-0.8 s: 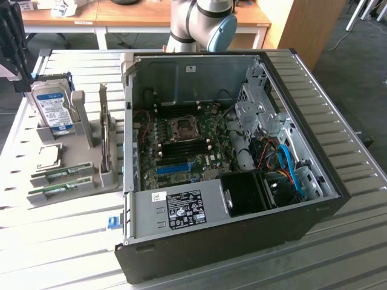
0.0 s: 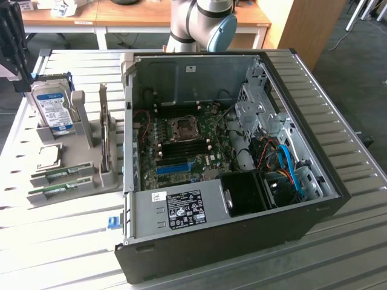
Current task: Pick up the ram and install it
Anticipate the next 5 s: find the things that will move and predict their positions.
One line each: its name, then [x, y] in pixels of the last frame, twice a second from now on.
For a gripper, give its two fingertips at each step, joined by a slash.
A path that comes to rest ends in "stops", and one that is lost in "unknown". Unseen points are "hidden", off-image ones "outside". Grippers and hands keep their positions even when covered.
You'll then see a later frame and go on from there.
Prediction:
black robot gripper: [23, 90]/[30, 82] [23, 91]/[30, 83] [23, 93]/[30, 84] [23, 94]/[30, 86] [23, 96]/[31, 88] [26, 101]/[33, 93] [28, 106]/[35, 97] [31, 111]/[38, 102] [33, 115]/[40, 106] [35, 119]/[42, 110] [37, 123]/[44, 114]

